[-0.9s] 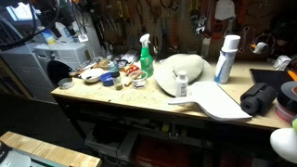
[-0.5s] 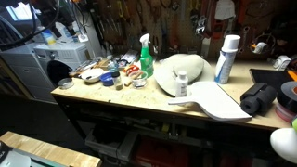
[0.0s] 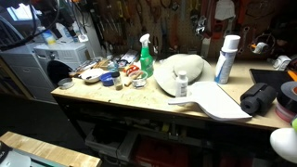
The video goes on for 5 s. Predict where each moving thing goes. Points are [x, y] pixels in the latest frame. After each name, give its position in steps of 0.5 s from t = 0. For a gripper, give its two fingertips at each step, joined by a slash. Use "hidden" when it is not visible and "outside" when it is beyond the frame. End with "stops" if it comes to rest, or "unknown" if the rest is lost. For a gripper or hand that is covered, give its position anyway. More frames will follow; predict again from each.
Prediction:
small clear spice jar with black lid: [117, 81] [117, 81] [117, 81] [117, 81] [117, 81] [117, 81] [117, 81] [117, 81] [117, 80] [104, 73] [91, 66]
gripper: [75, 36]/[62, 38] [95, 57]/[87, 56] [103, 74]/[98, 69] [110, 73]/[105, 68] [115, 79]/[110, 73] [116, 83]/[111, 78] [118, 82]/[113, 77] [119, 82]/[114, 78] [119, 81]/[116, 78] [117, 69]/[112, 67] [94, 66]/[88, 64]

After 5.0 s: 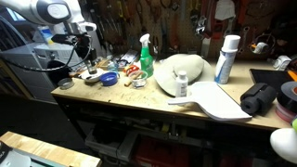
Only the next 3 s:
small clear spice jar with black lid: [91, 66] [81, 69] [71, 72] [64, 76] [64, 78] stops
gripper: [94, 66]/[88, 64] [82, 68]/[75, 67] [79, 69]/[72, 69] [66, 70]/[58, 71] [63, 73]/[54, 74] [66, 76]/[58, 77] [69, 76]/[55, 77]

